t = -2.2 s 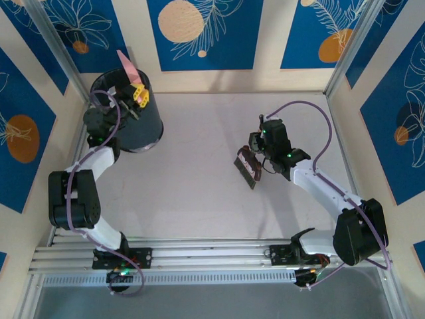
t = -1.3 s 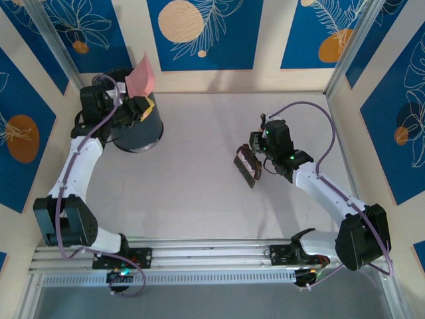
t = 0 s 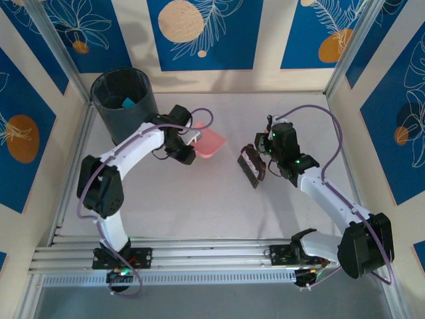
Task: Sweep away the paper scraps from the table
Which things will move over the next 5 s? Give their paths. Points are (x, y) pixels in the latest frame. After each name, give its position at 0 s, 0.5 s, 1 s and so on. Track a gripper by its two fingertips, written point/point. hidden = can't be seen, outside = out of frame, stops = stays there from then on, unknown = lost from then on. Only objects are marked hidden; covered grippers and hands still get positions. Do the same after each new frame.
pink dustpan: (204, 142) (216, 157) (219, 162) stops
dark brown hand brush: (256, 158) (262, 159) (263, 159) (264, 160) (264, 160) (263, 159) (256, 147) (241, 148) (229, 155) (223, 160) (222, 160)
robot's left gripper: (187, 160)/(191, 162) (197, 171)/(201, 173) (200, 176)/(204, 179) (201, 176)/(204, 179) (199, 175)/(205, 180) (195, 172)/(205, 180) (186, 159)/(198, 167) (165, 152)/(180, 156) (156, 157)/(171, 161) (152, 155)/(168, 159) (152, 154)/(168, 159)
robot's right gripper: (260, 135)/(265, 136) (266, 137)/(272, 138) (267, 137)/(273, 138) (268, 138)/(274, 138) (269, 138)/(275, 139) (269, 138)/(274, 139) (255, 129)/(261, 128) (231, 130)/(236, 127) (217, 137)/(222, 133) (210, 146)/(214, 142) (208, 148)/(212, 144)

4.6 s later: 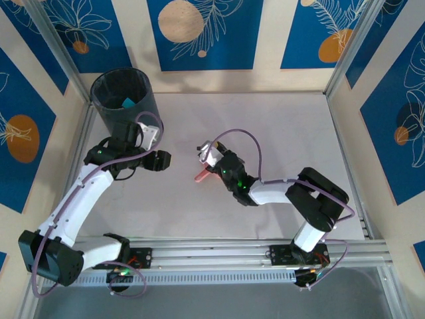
robot's left gripper: (152, 155)/(168, 159) (152, 154)/(168, 159) (151, 154)/(167, 158) (151, 154)/(167, 158) (151, 154)/(167, 158) (151, 154)/(168, 159) (145, 152)/(163, 154) (137, 150)/(157, 151) (129, 144)/(151, 148) (128, 149)/(150, 152) (129, 150)/(151, 152)
robot's right gripper: (209, 147)/(213, 143) (207, 150)/(212, 145) (206, 159)/(213, 151) (205, 165)/(215, 156) (204, 173)/(217, 160) (205, 179)/(217, 164) (210, 169)/(226, 155) (244, 147)/(265, 142) (276, 145)/(297, 145) stops

